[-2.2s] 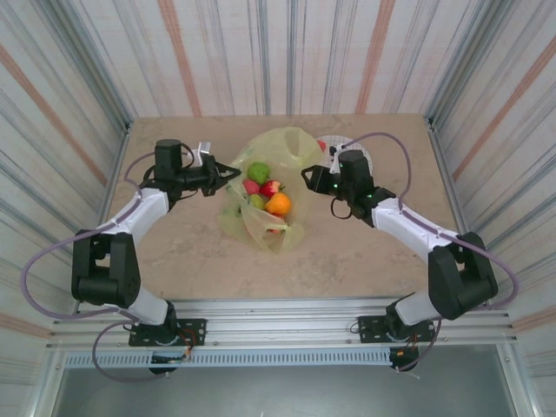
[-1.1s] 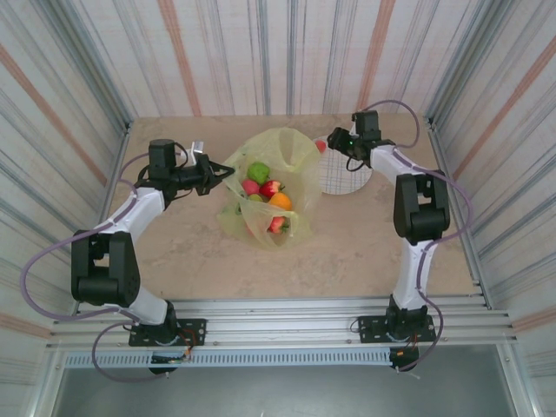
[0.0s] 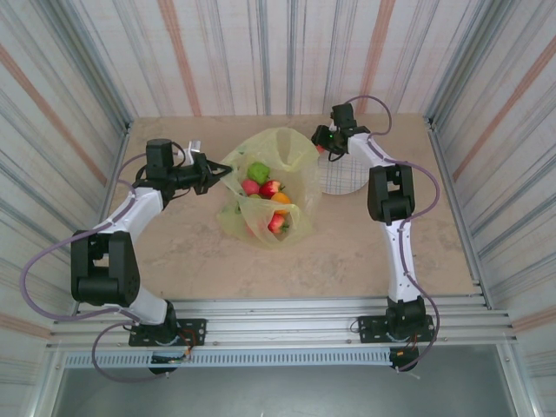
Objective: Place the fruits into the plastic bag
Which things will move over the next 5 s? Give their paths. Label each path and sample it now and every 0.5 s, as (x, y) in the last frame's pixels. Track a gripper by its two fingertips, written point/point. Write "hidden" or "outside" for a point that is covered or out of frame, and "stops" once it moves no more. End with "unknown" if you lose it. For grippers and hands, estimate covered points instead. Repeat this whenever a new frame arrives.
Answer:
small red fruit with stem: (320, 146) (320, 146) (323, 149) (340, 148) (311, 177) (269, 190) hidden hidden hidden hidden hidden
robot's right gripper: (312, 139)/(326, 145) (313, 141)/(323, 145) (319, 143)/(326, 147) (335, 143)/(343, 147) (304, 174)/(313, 175) (264, 189)/(274, 189) (255, 192)/(268, 191) (272, 180)/(287, 179) (289, 174)/(306, 168) (297, 163)/(314, 152) (279, 177)/(293, 159)

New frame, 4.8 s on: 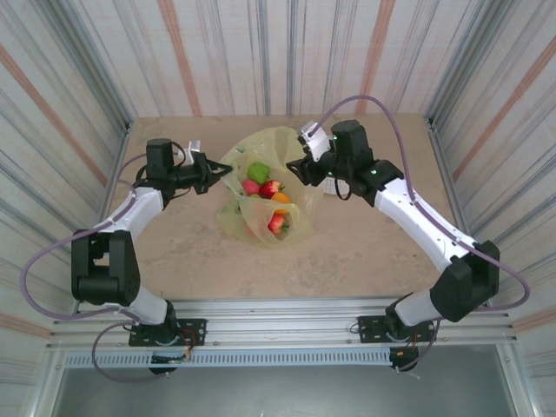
yellow-green plastic bag: (270, 187) (270, 187) (270, 187) (269, 187) (268, 187) (271, 186) (272, 185) (272, 185) (273, 183) (275, 180) (279, 178)
orange: (280, 203) (280, 203) (280, 203) (280, 203) (280, 203) (280, 203) (280, 203) (280, 203) hidden hidden (288, 213)
red strawberry: (276, 223) (276, 223) (276, 223) (276, 223) (276, 223) (276, 223) (276, 223) hidden hidden (276, 223) (270, 233)
robot's left gripper: (230, 169)/(230, 169) (230, 169)/(231, 169) (230, 169)/(231, 169) (231, 169)/(231, 169) (231, 169)/(231, 169) (230, 172)/(231, 169) (214, 170)/(224, 161) (264, 185)/(279, 205) (287, 208)/(293, 229) (295, 200)/(295, 200) (254, 143)/(254, 143)
robot's right gripper: (288, 166)/(303, 152) (277, 177)/(291, 158) (280, 174)/(289, 158) (278, 179)/(288, 156) (281, 168)/(283, 162) (291, 149)/(291, 149) (292, 149)/(292, 149) (293, 150)/(293, 150) (293, 149)/(293, 149) (297, 140)/(297, 140) (305, 90)/(305, 90)

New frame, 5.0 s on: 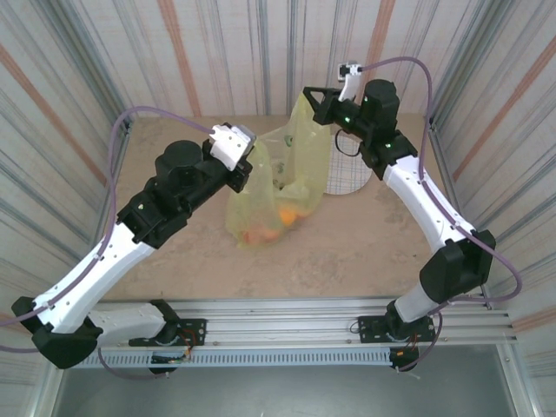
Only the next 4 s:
yellow-green plastic bag: (279, 178) (278, 165) (257, 169) (259, 167) (263, 171) (269, 178) stops
orange: (288, 213) (293, 189) (264, 191) (260, 196) (258, 199) stops
red strawberry: (270, 233) (281, 215) (246, 214) stops
robot's left gripper: (254, 143)/(254, 143) (243, 139)/(244, 139) (252, 154)/(253, 154) (242, 153)/(264, 167) (214, 149)/(244, 168) (175, 176)/(209, 177) (141, 199)/(172, 189) (161, 194)/(192, 191) (164, 199)/(194, 197)
robot's right gripper: (305, 91)/(305, 91) (288, 82)/(288, 82) (282, 93)/(282, 93) (288, 98)/(300, 99) (317, 96)/(339, 93) (365, 152)/(397, 157) (384, 189)/(415, 198) (377, 192)/(406, 198) (373, 193)/(402, 197)

